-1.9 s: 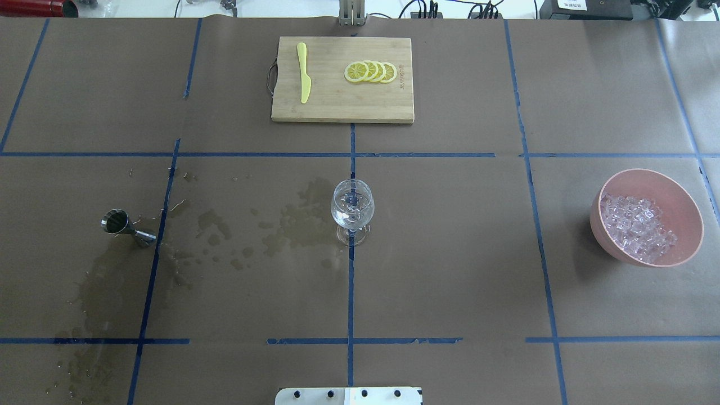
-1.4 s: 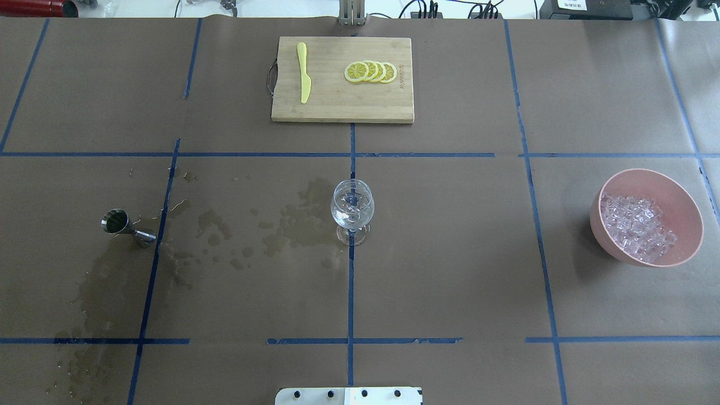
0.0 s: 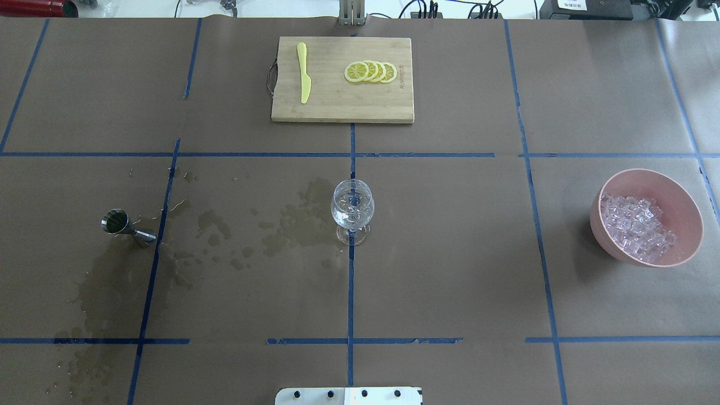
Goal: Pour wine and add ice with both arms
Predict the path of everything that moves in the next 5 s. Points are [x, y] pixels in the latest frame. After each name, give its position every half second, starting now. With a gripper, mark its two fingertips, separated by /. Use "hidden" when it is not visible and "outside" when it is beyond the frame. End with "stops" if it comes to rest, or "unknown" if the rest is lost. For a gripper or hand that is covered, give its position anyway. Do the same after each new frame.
robot's left gripper: outside outside [46, 128]/[87, 139] [77, 167]/[120, 175] [90, 197]/[135, 206] [103, 209]/[146, 217] [111, 217]/[152, 223] [122, 223]/[152, 227] [131, 225]/[148, 228] [133, 226]/[146, 228] [131, 223]/[140, 224]

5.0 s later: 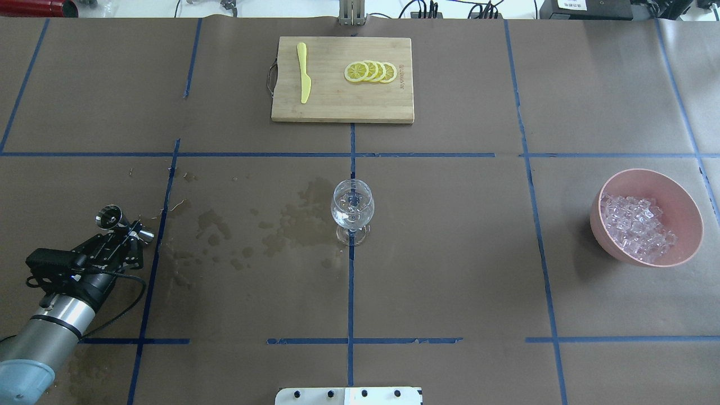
steel jigger: [124, 225] [119, 220] [131, 218] [154, 220] [200, 219] [242, 197] [296, 177] [305, 183] [310, 190] [316, 198] [320, 207]
robot's left gripper: [131, 224]/[140, 225] [125, 218]/[134, 219] [125, 206]/[135, 211] [167, 216]/[176, 223] [219, 223]/[224, 234] [247, 200]/[251, 211] [301, 179]/[306, 190] [316, 187]/[321, 197] [319, 202]/[324, 212] [317, 205]/[321, 216] [319, 209]/[324, 219]

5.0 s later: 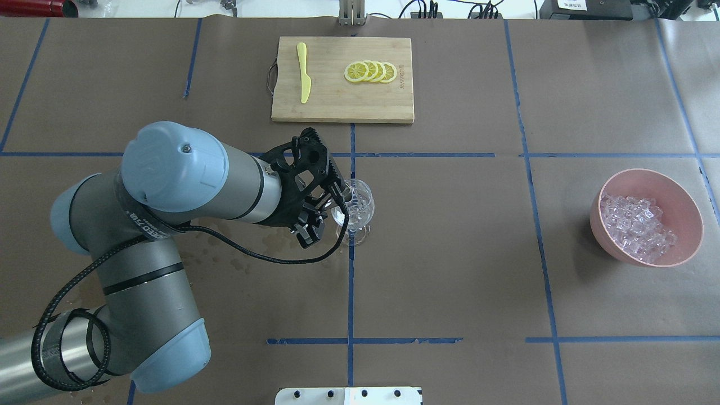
steel jigger: [321, 207] [319, 213] [318, 221] [317, 226] [316, 226] [316, 224] [314, 221] [309, 212] [306, 197] [283, 163] [235, 138]
robot's left gripper: [319, 208]/[324, 219] [309, 214]/[314, 224] [310, 223]/[314, 233] [310, 228]/[315, 239] [311, 226]/[316, 237] [311, 226]/[316, 237] [310, 220]/[315, 230] [306, 213]/[312, 223] [307, 201]/[312, 212] [283, 163]/[289, 174] [241, 147]/[249, 156]

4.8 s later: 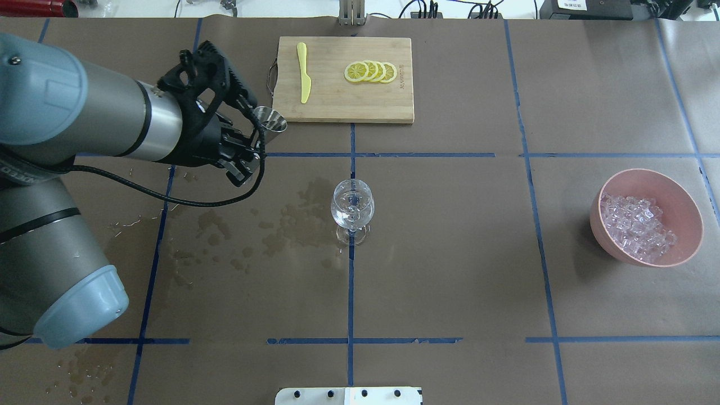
steel jigger: [258, 141] [189, 134] [97, 138] [64, 145] [85, 184] [105, 209] [118, 222] [124, 227] [127, 231] stops
robot's left gripper: [258, 149]/[265, 159] [194, 138]/[203, 146] [95, 137]/[105, 143] [74, 144]/[84, 147] [93, 183]/[103, 185] [112, 207]/[121, 209] [125, 221]/[134, 222] [132, 226]/[141, 228] [133, 229]/[144, 231] [121, 228]/[152, 233] [102, 219]/[144, 222]

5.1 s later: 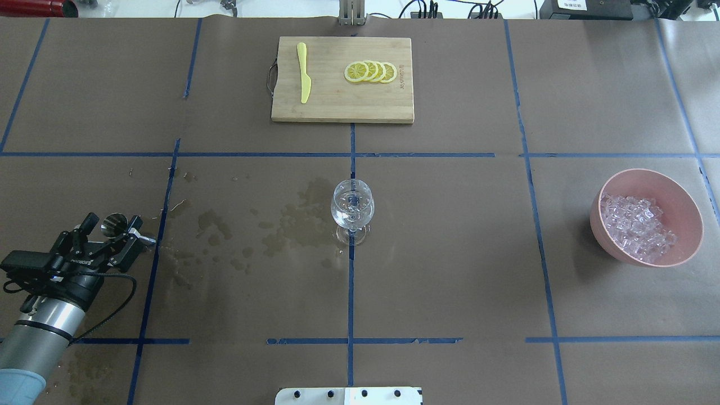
robot's left gripper: [99, 216]/[140, 219] [89, 209]/[129, 211] [81, 190]/[121, 201] [63, 134]/[107, 155] outside/[43, 107] outside outside outside stops
robot's right gripper: outside outside outside outside outside outside outside outside [694, 164]/outside [636, 205]/[678, 196] [621, 221]/[658, 207]

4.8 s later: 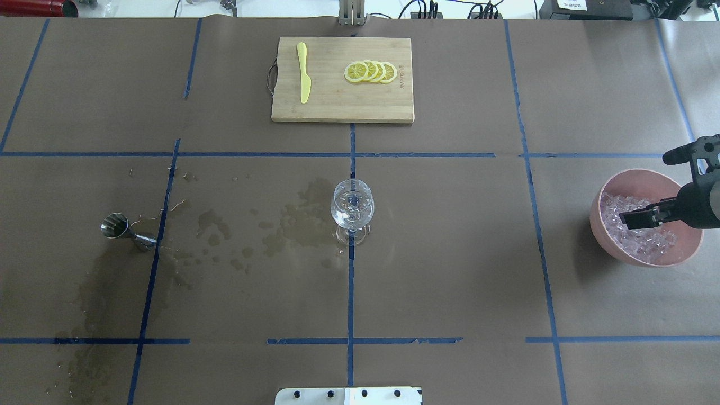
clear ice cube: [637, 219] [637, 219] [637, 219] [637, 219] [637, 219] [637, 219] [637, 219] [644, 207] [637, 187] [627, 171] [604, 153]
robot's right gripper: [622, 219]/[661, 205] [622, 224]/[657, 208] [622, 229]/[650, 214] [625, 228]/[652, 214] [628, 225]/[656, 211] [630, 226]/[657, 213] [635, 223]/[649, 216] [640, 217]/[648, 213] [641, 197]/[649, 193] [614, 176]/[622, 172] [562, 154]/[570, 151]

